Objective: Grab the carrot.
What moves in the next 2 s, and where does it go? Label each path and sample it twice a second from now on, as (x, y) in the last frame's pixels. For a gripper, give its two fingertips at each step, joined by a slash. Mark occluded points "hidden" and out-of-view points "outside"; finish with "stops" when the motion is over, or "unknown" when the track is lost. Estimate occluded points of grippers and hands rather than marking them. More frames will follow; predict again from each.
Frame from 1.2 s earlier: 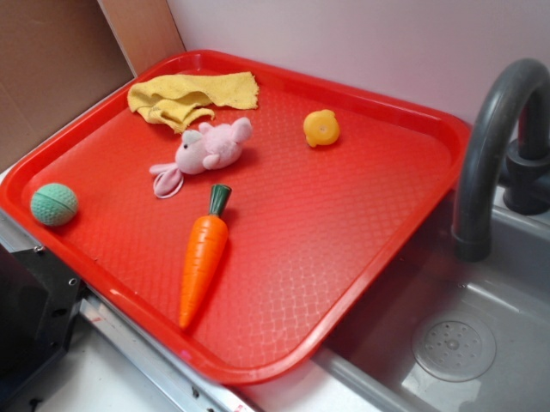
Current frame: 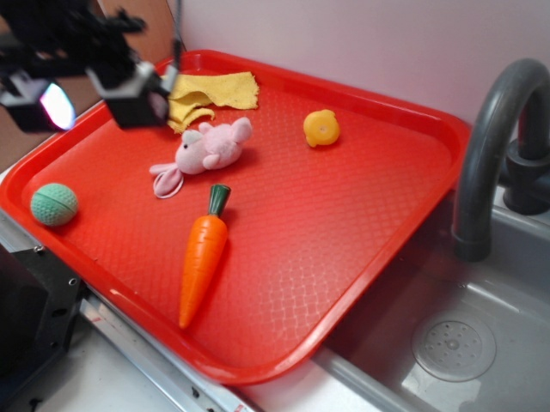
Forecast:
orange toy carrot: (204, 254) (204, 254) (210, 257) (219, 259) (174, 237)
black robot gripper: (58, 122)/(129, 118) (134, 184)/(198, 191) (189, 230)/(246, 243) (208, 240)/(251, 251) (168, 219)/(207, 230)

